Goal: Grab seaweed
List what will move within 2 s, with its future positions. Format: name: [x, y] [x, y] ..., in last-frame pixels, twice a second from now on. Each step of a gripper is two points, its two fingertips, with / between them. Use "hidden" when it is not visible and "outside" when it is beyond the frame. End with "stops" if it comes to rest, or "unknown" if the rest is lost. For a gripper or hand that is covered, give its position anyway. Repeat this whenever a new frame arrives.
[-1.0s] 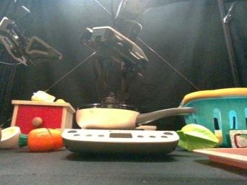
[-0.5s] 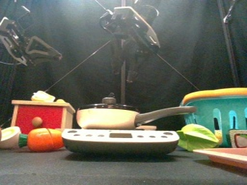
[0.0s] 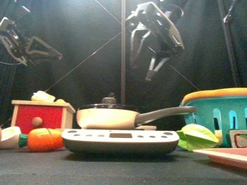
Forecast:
right gripper: [134, 68]/[148, 80] [177, 81]/[192, 91] [209, 95]/[223, 100] [218, 109]/[231, 111] [227, 123]/[239, 122]

